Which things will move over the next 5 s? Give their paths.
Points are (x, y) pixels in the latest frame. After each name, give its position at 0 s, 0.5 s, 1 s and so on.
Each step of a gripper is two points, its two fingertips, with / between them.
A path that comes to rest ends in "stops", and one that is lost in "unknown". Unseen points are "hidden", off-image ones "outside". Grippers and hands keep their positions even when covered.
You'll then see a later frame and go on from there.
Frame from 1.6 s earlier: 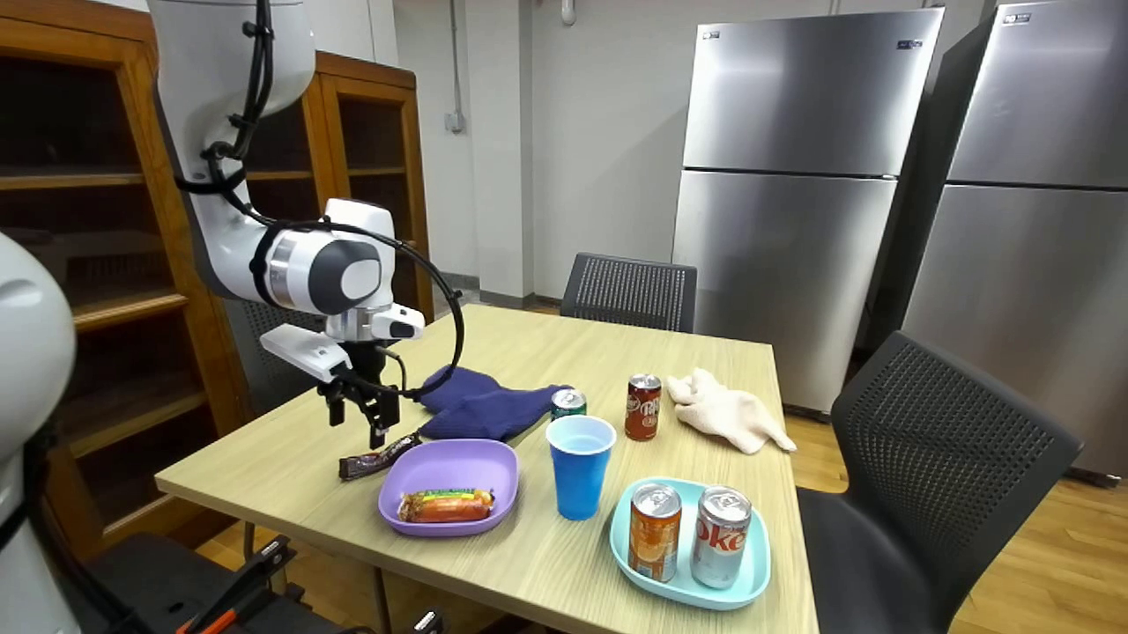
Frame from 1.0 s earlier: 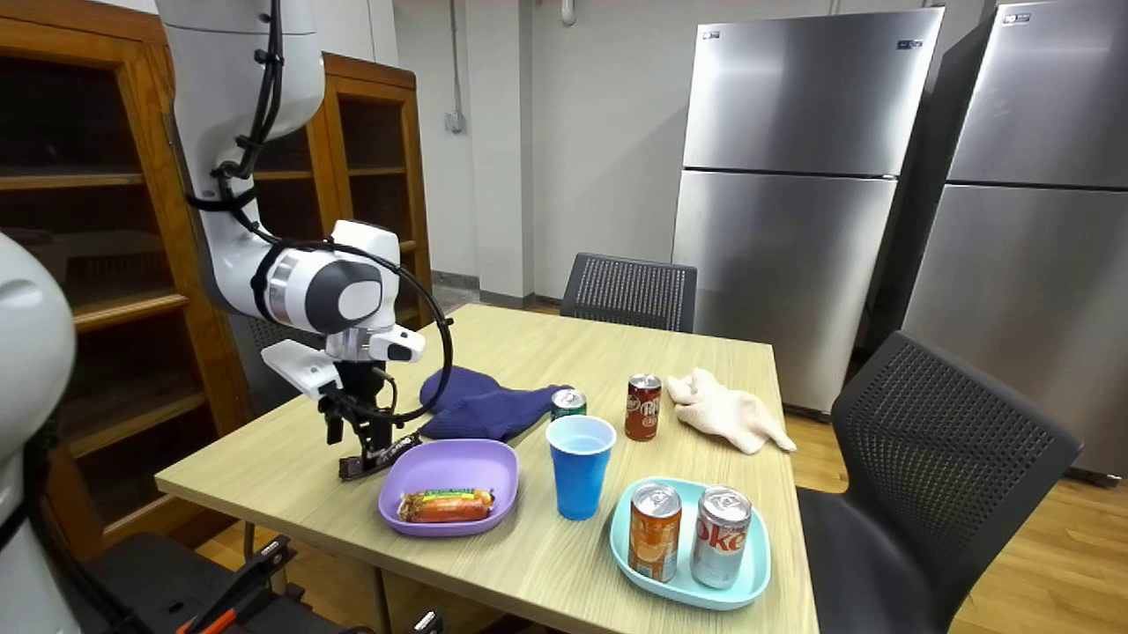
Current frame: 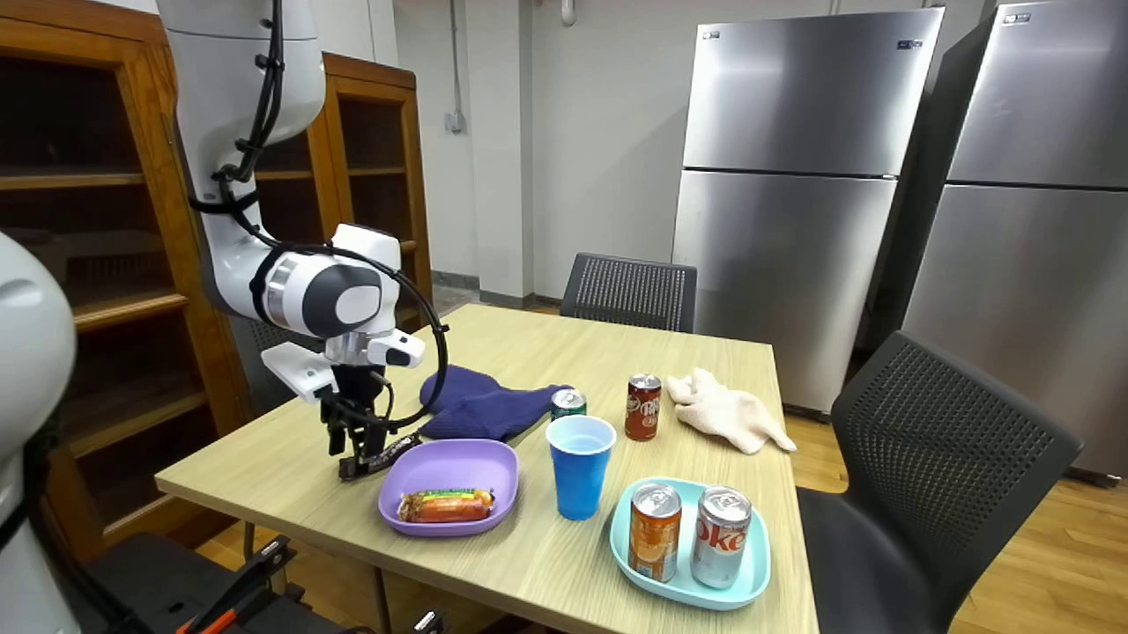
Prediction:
dark wrapped candy bar: (379, 456) (378, 454) (378, 444) (378, 422) (381, 407) (390, 409) (408, 425) (430, 439) (451, 453) (459, 469) (463, 477)
gripper: (361, 472)/(336, 452) (351, 469)/(344, 463) (351, 468)/(344, 462) (350, 443)/(343, 438) (355, 419)/(349, 413) (359, 425)/(354, 418) (371, 440)/(369, 432) (393, 447)/(394, 437) (411, 459)/(413, 450) (419, 474)/(421, 464) (420, 480)/(422, 465)

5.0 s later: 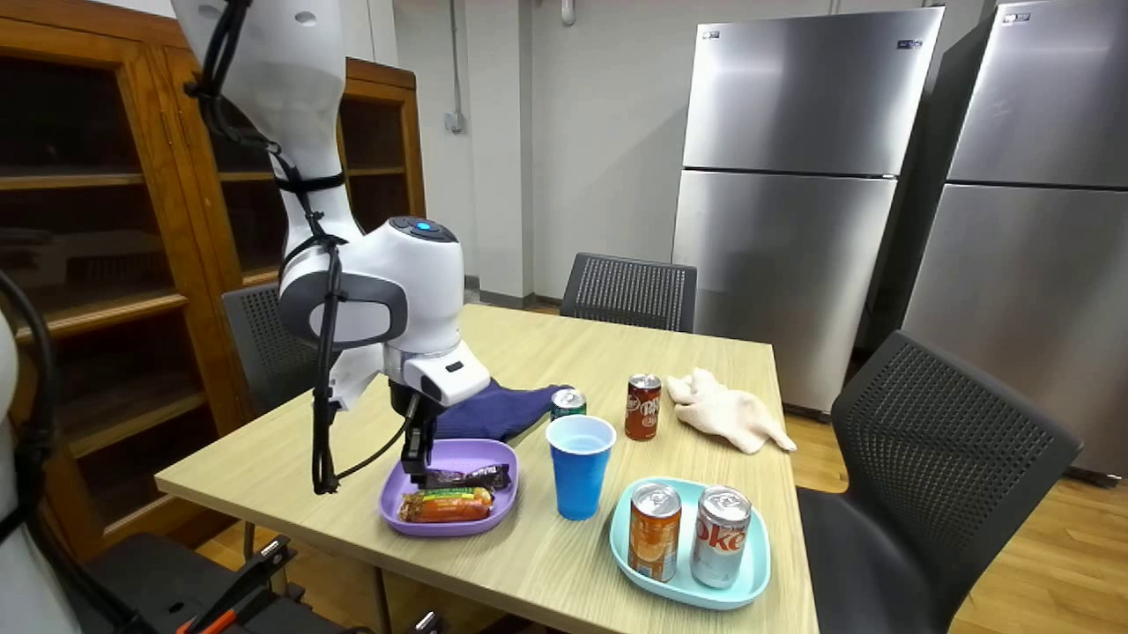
gripper: (420, 480)/(422, 465) (414, 466)/(415, 426) (427, 433)/(423, 389) (451, 417)/(443, 375) (451, 418)/(442, 375) (451, 418)/(442, 375) (454, 419)/(444, 376) (501, 396)/(479, 358) (541, 402)/(514, 366) (566, 410)/(536, 377) (568, 405)/(539, 374)

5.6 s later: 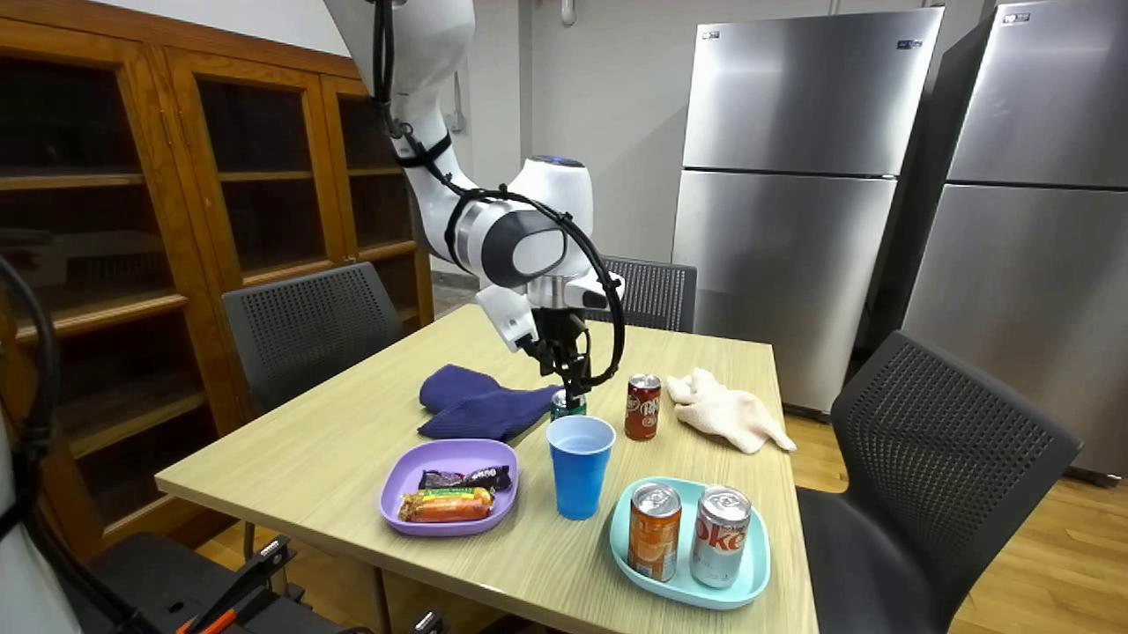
green soda can: (567, 423) (567, 423) (567, 423) (567, 423) (568, 422) (569, 421) (571, 419) (575, 408) (589, 396) (620, 398) (655, 409)
gripper: (573, 406)/(546, 377) (579, 413)/(552, 383) (579, 420)/(554, 390) (579, 426)/(555, 396) (576, 424)/(560, 404) (576, 424)/(560, 404) (578, 423)/(562, 402) (584, 412)/(568, 391) (597, 399)/(581, 378) (630, 397)/(614, 374) (664, 408)/(649, 382)

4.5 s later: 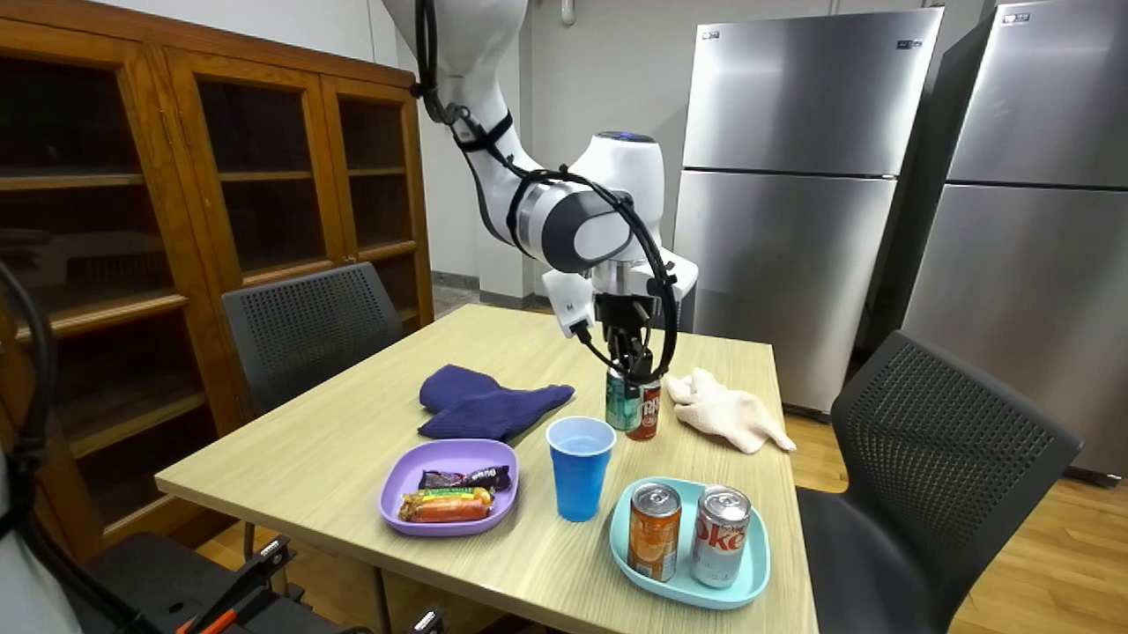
green soda can: (622, 398) (657, 410) (681, 427) (694, 442) (703, 457) (708, 472) (714, 482) (718, 487) stops
gripper: (632, 397)/(617, 374) (666, 409)/(651, 383) (691, 428)/(675, 401) (714, 447)/(693, 419) (716, 461)/(691, 433) (727, 474)/(696, 447) (736, 484)/(702, 458) (741, 493)/(704, 465) (745, 494)/(707, 467) (746, 493)/(706, 467) (755, 490)/(695, 454)

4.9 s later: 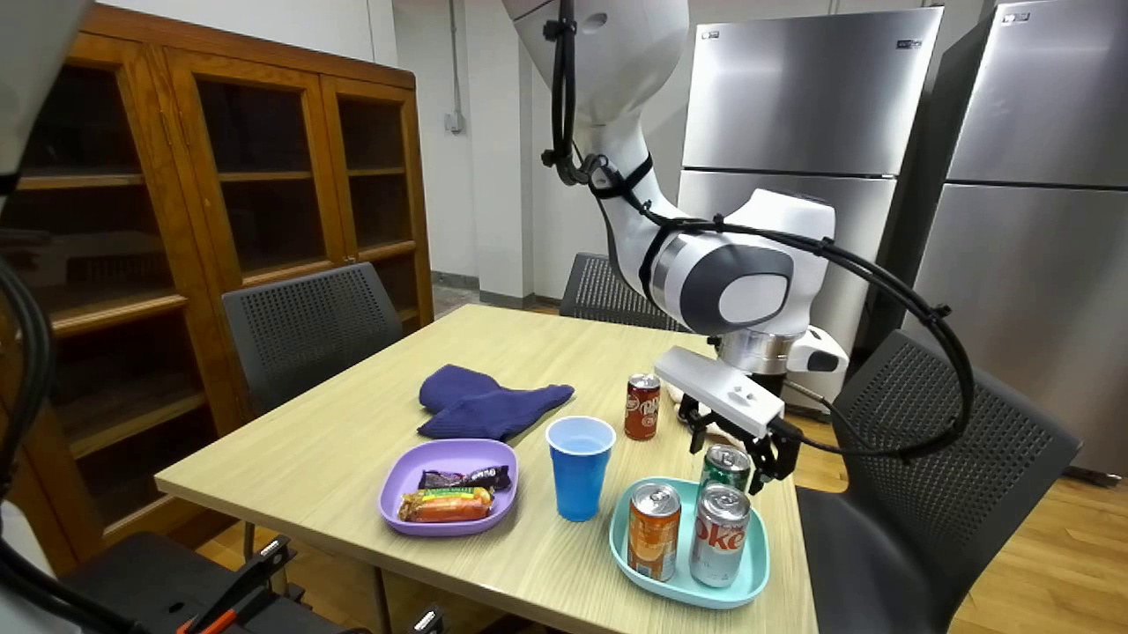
gripper: (753, 492)/(698, 458) (760, 479)/(700, 444) (770, 456)/(709, 424) (735, 421)/(683, 390) (712, 391)/(666, 361) (713, 391)/(667, 361) (709, 393)/(663, 363) (685, 391)/(641, 364) (674, 391)/(632, 365) stops

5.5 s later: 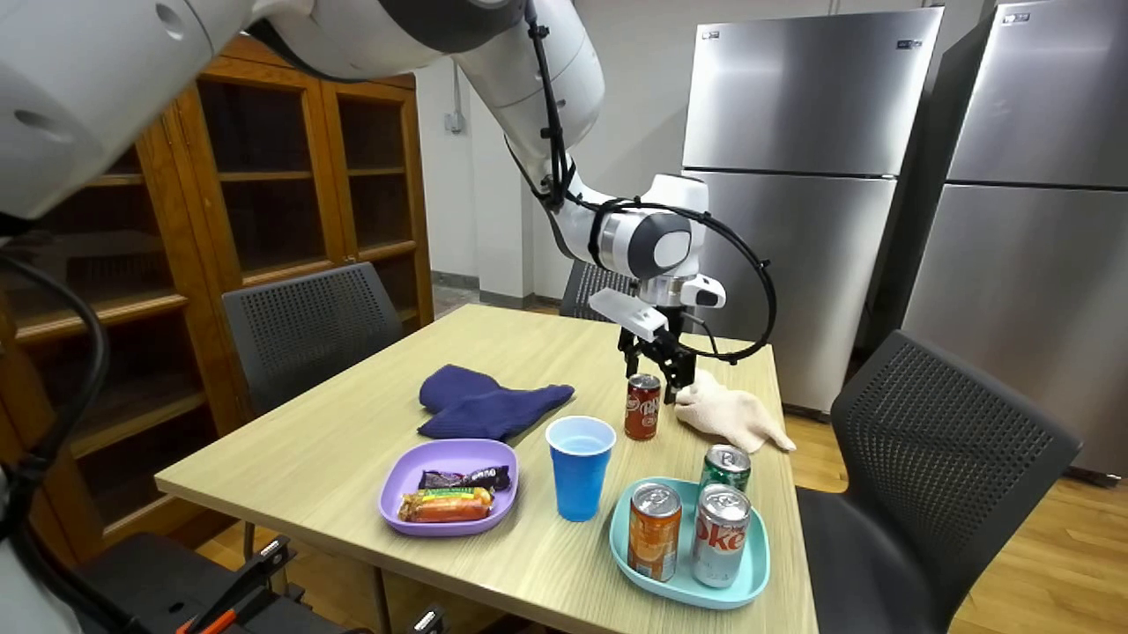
dark red Dr Pepper can: (641, 407) (641, 407) (643, 408) (650, 405) (659, 400) (661, 400) (658, 407) (658, 421) (669, 433) (670, 444) (665, 453)
gripper: (669, 403)/(632, 380) (667, 405)/(630, 383) (659, 407)/(633, 391) (660, 407)/(635, 392) (675, 399)/(649, 385) (680, 398)/(653, 382) (672, 405)/(647, 387) (671, 423)/(649, 402) (685, 433)/(664, 410) (684, 445)/(664, 421) (677, 455)/(658, 430)

